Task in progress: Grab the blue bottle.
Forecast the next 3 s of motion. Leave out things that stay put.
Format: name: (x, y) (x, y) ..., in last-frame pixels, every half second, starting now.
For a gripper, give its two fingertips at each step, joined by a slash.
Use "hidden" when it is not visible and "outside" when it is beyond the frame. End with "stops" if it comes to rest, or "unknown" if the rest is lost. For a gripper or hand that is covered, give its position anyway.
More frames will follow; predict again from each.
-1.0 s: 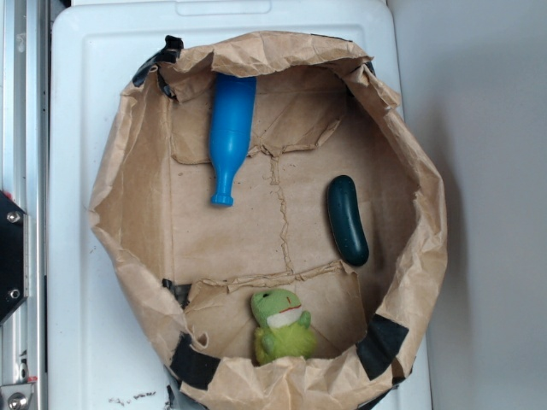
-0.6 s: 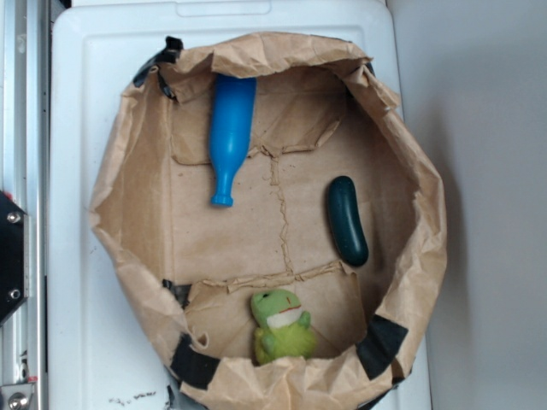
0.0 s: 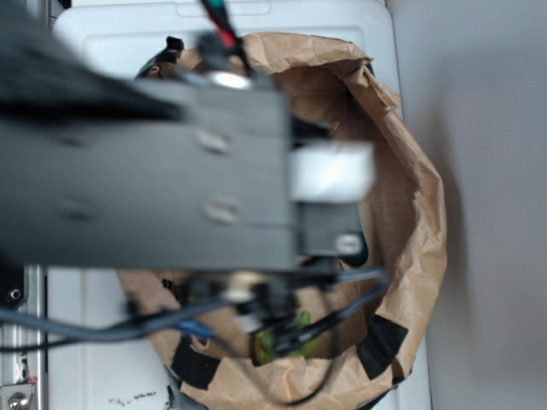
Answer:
blue plastic bottle: hidden (231, 132) hidden hidden (256, 131) (249, 122) (236, 133)
black robot gripper: (239, 278)/(192, 192) (278, 270)/(228, 185) (286, 249)/(232, 167) (273, 205)/(218, 140) (284, 164)/(232, 115) (269, 151)/(225, 117) (239, 170)/(206, 139)

